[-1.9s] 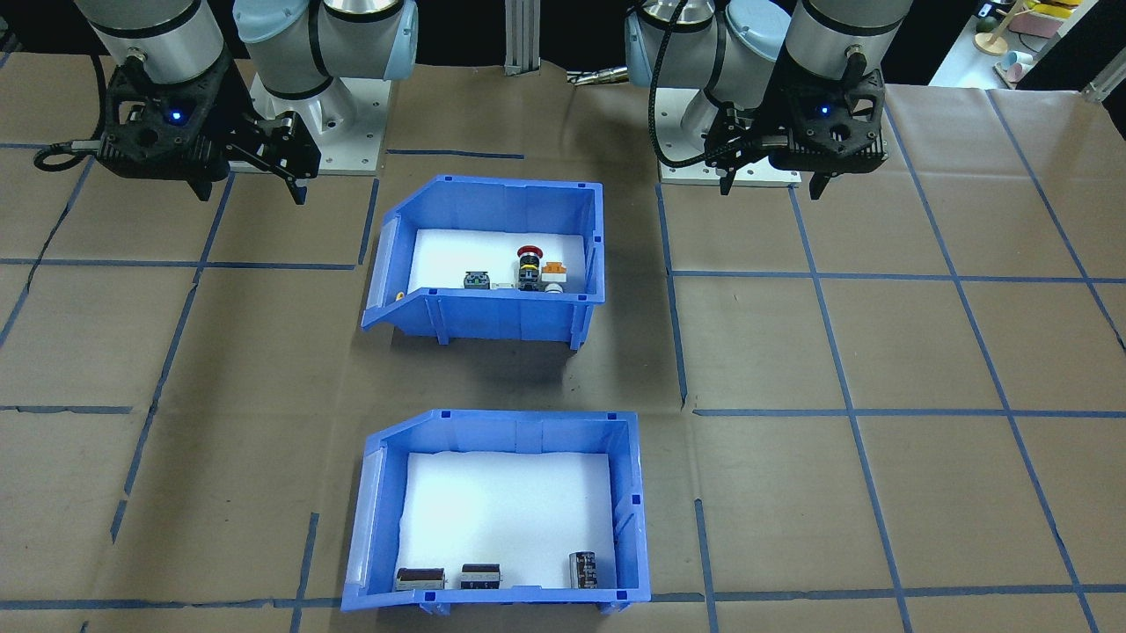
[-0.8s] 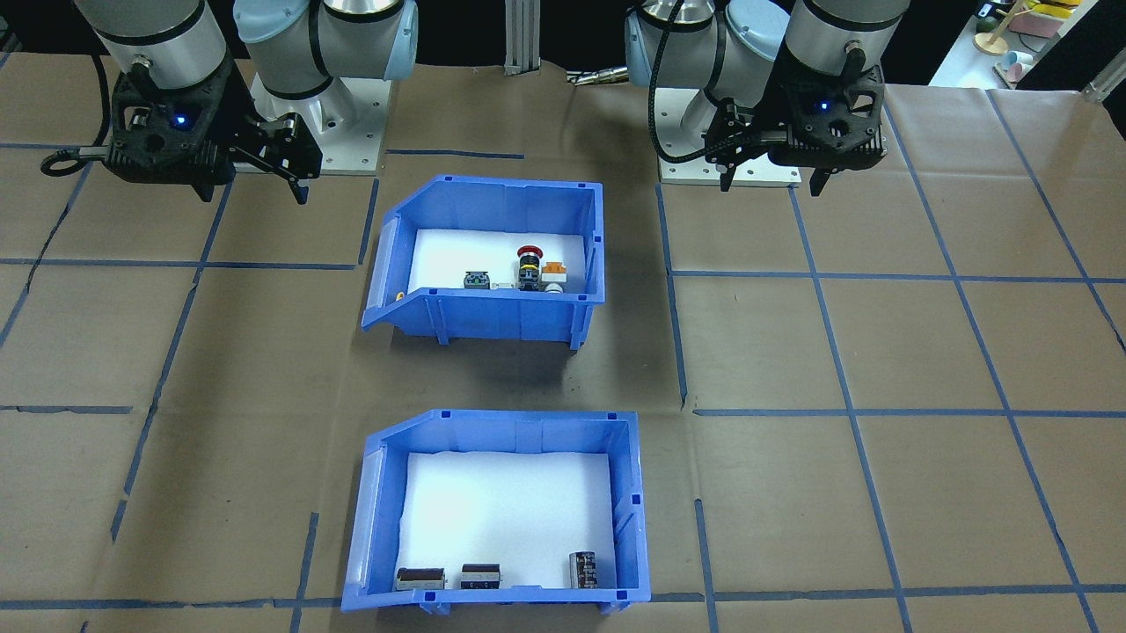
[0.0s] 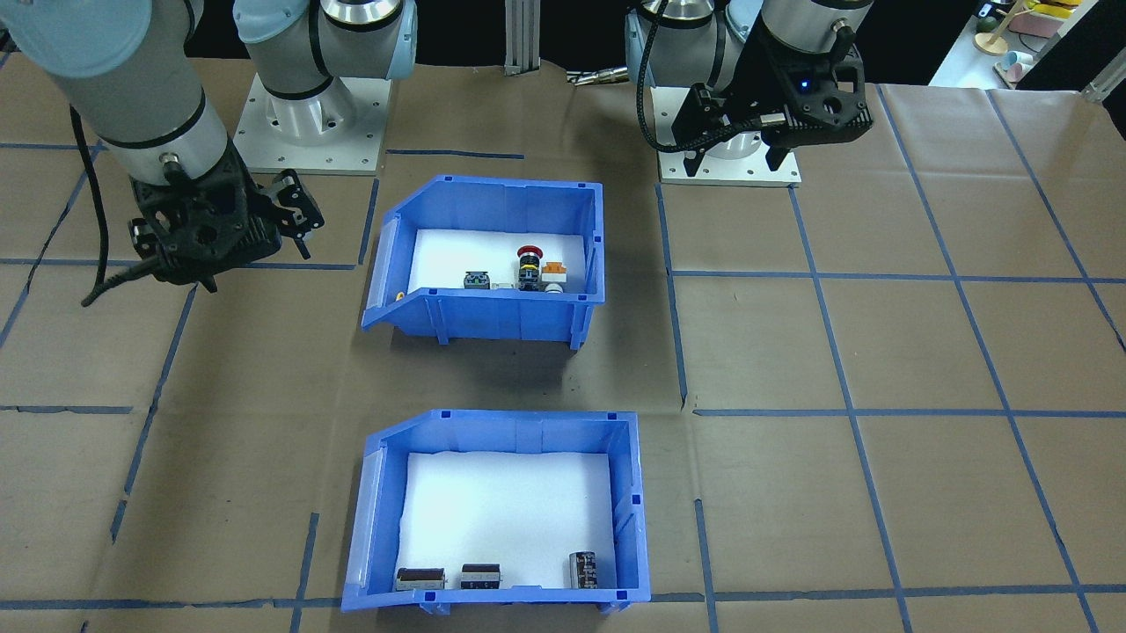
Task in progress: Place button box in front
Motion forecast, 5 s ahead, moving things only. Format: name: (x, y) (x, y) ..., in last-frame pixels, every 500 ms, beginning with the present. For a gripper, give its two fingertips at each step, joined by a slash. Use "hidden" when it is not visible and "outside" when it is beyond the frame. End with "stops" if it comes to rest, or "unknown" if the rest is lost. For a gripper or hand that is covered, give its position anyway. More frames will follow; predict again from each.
blue bin with black capacitors: (500, 510) (500, 510) (500, 510) (500, 510) (500, 510) (500, 510) (500, 510) (498, 507) (404, 506) (291, 505) (178, 505)
left gripper: (213, 290)/(308, 258) (273, 374)/(332, 357) (344, 433)/(375, 424) (435, 444)/(452, 432) (526, 456)/(529, 439) (534, 461)/(536, 443) (530, 466)/(532, 448) (530, 457)/(531, 447) (422, 453)/(425, 444) (291, 451)/(296, 440) (161, 449)/(167, 437)
right gripper: (690, 174)/(774, 169) (637, 141)/(691, 120) (591, 125)/(622, 95) (560, 141)/(580, 115) (529, 156)/(537, 134) (520, 172)/(526, 151) (514, 189)/(519, 168) (511, 199)/(515, 187) (505, 196)/(509, 186) (500, 190)/(503, 180) (494, 184)/(497, 175)

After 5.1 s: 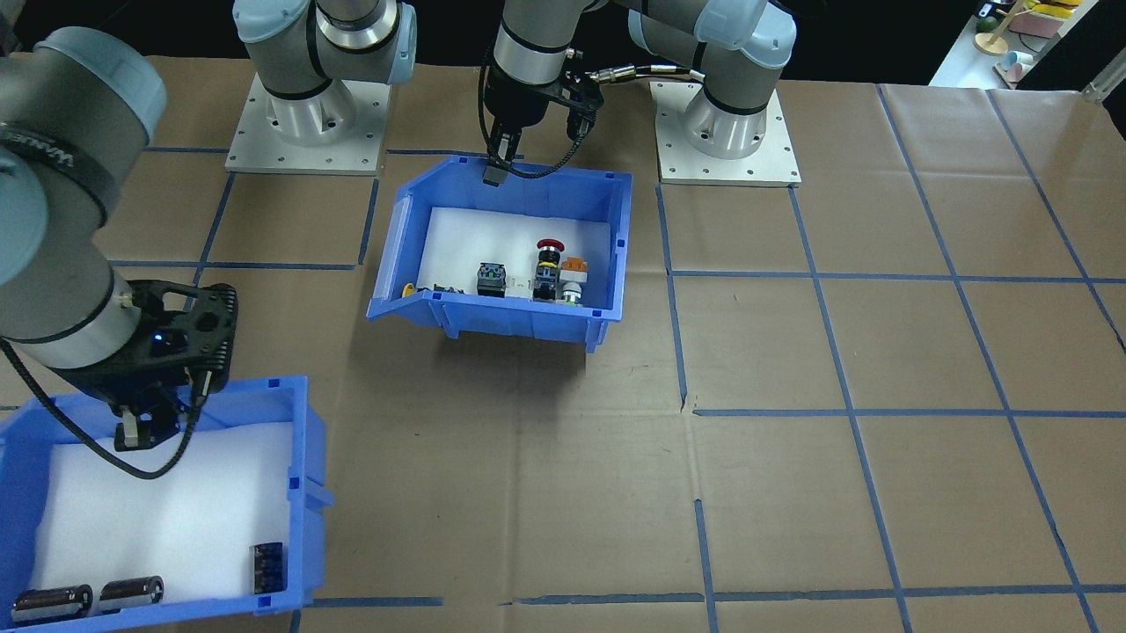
blue bin with push buttons: (503, 253) (516, 331) (516, 416) (508, 506) (503, 558) stops
blue bin with black capacitors: (155, 505) (123, 409) (120, 362) (134, 346) (152, 332) (174, 324) (196, 315) (252, 295) (313, 280) (375, 266) (423, 257)
left gripper: (134, 448)/(141, 436) (85, 349)/(92, 339) (83, 298)/(90, 290) (109, 278)/(116, 269) (136, 262)/(143, 253) (164, 252)/(171, 245) (192, 243)/(199, 236) (253, 225)/(258, 218) (323, 215)/(327, 208) (395, 207)/(396, 199) (448, 203)/(448, 194)
right gripper: (493, 183)/(496, 174) (505, 253)/(510, 243) (507, 337)/(512, 326) (501, 429)/(505, 417) (520, 450)/(531, 434) (575, 368)/(602, 343) (630, 285)/(674, 253) (670, 148)/(761, 142) (677, 111)/(775, 114) (677, 97)/(775, 102) (679, 96)/(775, 103)

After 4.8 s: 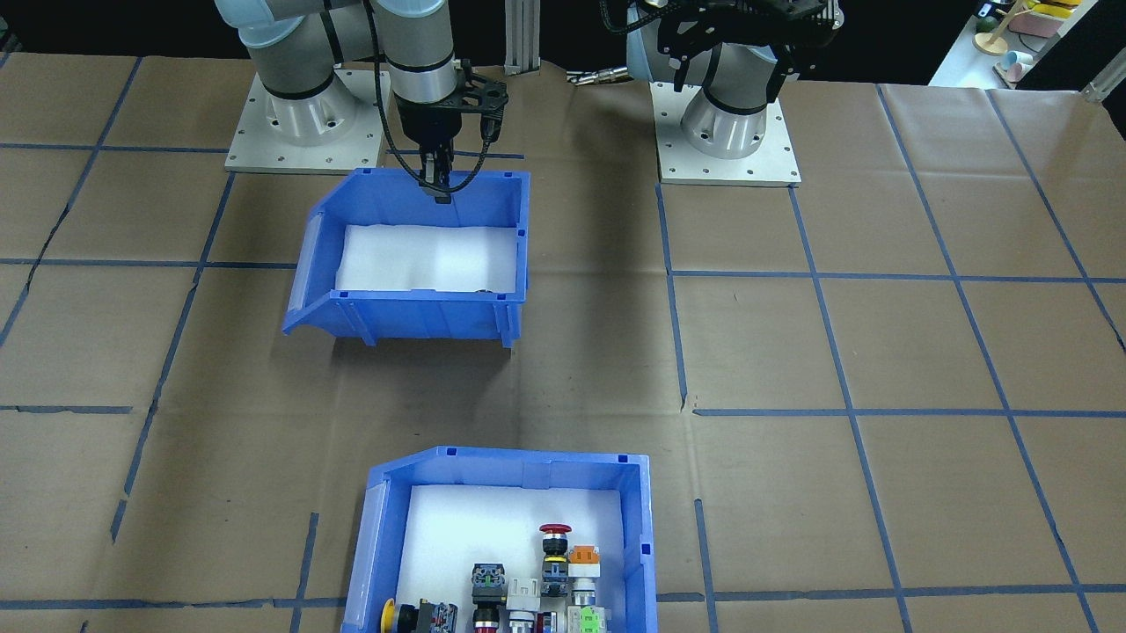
blue bin with black capacitors: (415, 257) (437, 257) (459, 258) (470, 258) stops
left gripper: (442, 202)/(442, 193) (461, 204)/(461, 196) (480, 206)/(480, 198) (475, 207)/(477, 195) (447, 207)/(452, 188) (418, 206)/(428, 181) (316, 196)/(363, 161) (233, 198)/(315, 171) (190, 207)/(292, 196) (191, 219)/(290, 216) (192, 231)/(289, 237)
right gripper: (677, 88)/(774, 95) (682, 113)/(776, 120) (686, 138)/(777, 145) (688, 149)/(777, 156) (688, 148)/(777, 155) (688, 146)/(776, 153) (687, 146)/(775, 153) (685, 147)/(772, 154) stops

